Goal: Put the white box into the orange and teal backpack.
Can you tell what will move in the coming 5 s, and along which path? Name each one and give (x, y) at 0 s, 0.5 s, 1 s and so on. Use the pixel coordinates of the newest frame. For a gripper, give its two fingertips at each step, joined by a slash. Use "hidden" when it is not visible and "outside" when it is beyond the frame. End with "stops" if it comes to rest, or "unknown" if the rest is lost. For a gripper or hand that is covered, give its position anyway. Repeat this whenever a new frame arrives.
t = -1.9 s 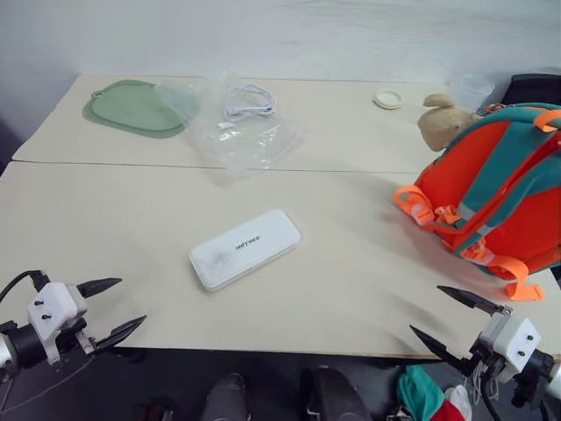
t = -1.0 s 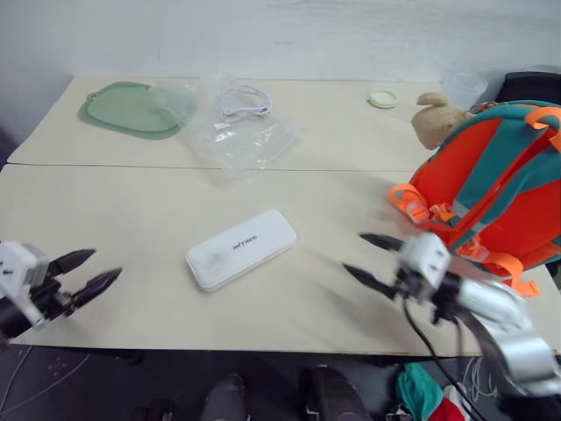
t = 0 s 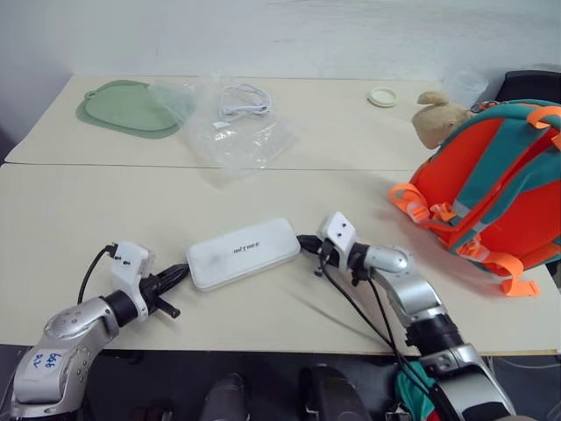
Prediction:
white box: (244, 253) (256, 260) (258, 262) (255, 262) (256, 263) (248, 233) (226, 229) (194, 220) (164, 226) (162, 232) (173, 237)
orange and teal backpack: (501, 191) (501, 191) (501, 191) (501, 191) (501, 191) (501, 191) (494, 185) (480, 176) (377, 197) (332, 205) (344, 206)
beige plush keychain: (444, 124) (444, 124) (444, 124) (444, 124) (444, 124) (444, 124) (438, 119) (427, 112) (292, 193) (234, 235) (257, 246)
left gripper: (189, 265)/(191, 268) (200, 255)/(202, 258) (204, 259)/(210, 250) (227, 268)/(236, 258) (235, 267)/(242, 260) (227, 235)/(234, 241) (207, 231)/(214, 241) (178, 223)/(185, 232) (149, 228)/(156, 236) (145, 234)/(153, 243) (153, 239)/(161, 249)
right gripper: (297, 236)/(295, 239) (312, 262)/(311, 265) (316, 269)/(315, 272) (313, 266)/(312, 269) (333, 273)/(332, 275) (481, 275)/(439, 285) (482, 227)/(443, 235) (396, 173)/(383, 178) (348, 228)/(343, 234) (333, 253)/(329, 258) (324, 254)/(320, 259)

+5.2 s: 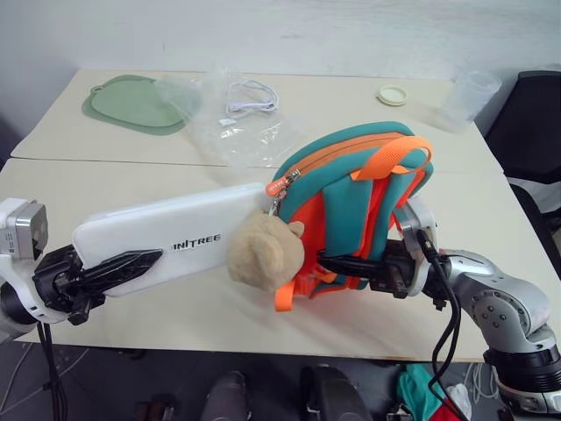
white box: (177, 239) (195, 229) (212, 217) (279, 203) (342, 197) (339, 201) hidden hidden hidden hidden hidden
orange and teal backpack: (349, 207) (353, 206) (353, 205) (368, 206) (370, 209) (364, 209) (351, 205) (339, 202) (336, 200) (358, 203) (366, 198)
beige plush keychain: (266, 251) (271, 247) (270, 239) (283, 233) (280, 235) (266, 229) (244, 209) (222, 189) (217, 196) (257, 236) (288, 226)
left gripper: (156, 241)/(164, 252) (175, 232)/(182, 243) (196, 219)/(201, 232) (261, 203)/(264, 217) (305, 194)/(306, 214) (230, 192)/(230, 235) (220, 184)/(222, 216) (211, 175)/(213, 198) (213, 189)/(217, 206) (255, 228)/(259, 245) (283, 217)/(287, 237)
right gripper: (321, 254)/(316, 260) (321, 255)/(316, 260) (321, 256)/(316, 261) (320, 258)/(316, 264) (319, 260)/(315, 266) (320, 260)/(316, 265) (320, 257)/(315, 262) (319, 254)/(315, 259) (321, 251)/(316, 256) (325, 246)/(321, 252) (323, 241)/(319, 246)

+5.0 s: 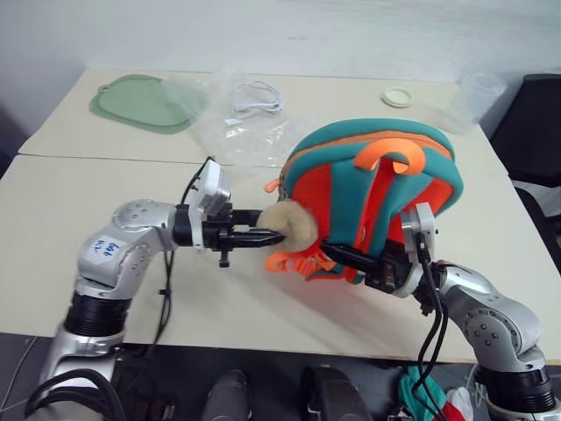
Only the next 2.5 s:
orange and teal backpack: (366, 198) (361, 200) (359, 199) (348, 202) (349, 198) (351, 192)
beige plush keychain: (288, 226) (262, 226) (252, 202) (246, 225) (247, 237) (245, 220)
left gripper: (283, 217)/(287, 237) (259, 220)/(263, 234) (249, 197)/(253, 209) (245, 220)/(248, 231) (219, 240)/(226, 262) (178, 238)/(189, 275)
right gripper: (323, 241)/(319, 246) (324, 242)/(319, 248) (326, 244)/(322, 249) (329, 245)/(324, 250) (354, 244)/(346, 261) (387, 242)/(374, 278)

